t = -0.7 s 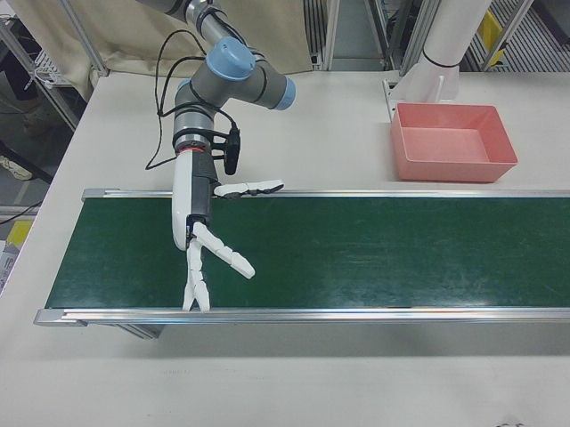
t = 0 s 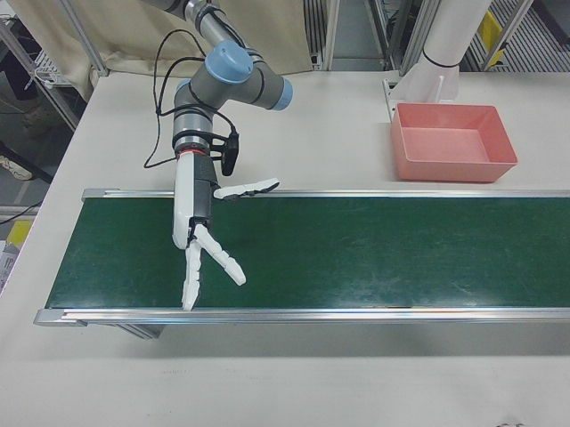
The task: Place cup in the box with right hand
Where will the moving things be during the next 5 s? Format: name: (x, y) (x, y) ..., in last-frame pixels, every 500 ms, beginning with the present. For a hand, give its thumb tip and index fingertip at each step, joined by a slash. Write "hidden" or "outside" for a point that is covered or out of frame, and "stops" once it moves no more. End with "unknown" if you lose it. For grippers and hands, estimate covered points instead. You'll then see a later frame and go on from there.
blue plastic cup: hidden hidden hidden hidden hidden hidden (503, 247) (445, 247) (379, 246) (312, 246) (280, 248)
five-fingered robot hand: (278, 182)/(243, 282) (268, 181)/(228, 281) (260, 182)/(216, 283) (253, 187)/(208, 288) (260, 191)/(219, 292) (279, 195)/(248, 296) (298, 199)/(277, 300) (304, 200)/(285, 299) (308, 204)/(290, 299) (311, 208)/(293, 298) (308, 230)/(293, 291)

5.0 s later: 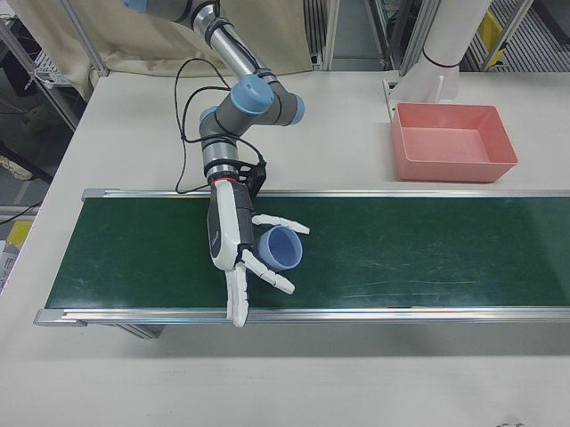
blue plastic cup: (279, 248) (304, 220) (330, 192) (381, 150) (436, 105) (470, 77) (483, 68) (476, 97) (469, 126) (464, 152) (467, 155)
five-fingered robot hand: (308, 231)/(293, 290) (320, 202)/(324, 253) (331, 173)/(355, 216) (384, 132)/(410, 165) (441, 89)/(469, 114) (475, 62)/(507, 81) (487, 48)/(526, 68) (483, 46)/(526, 75) (479, 44)/(526, 83) (468, 47)/(515, 96) (398, 94)/(413, 151)

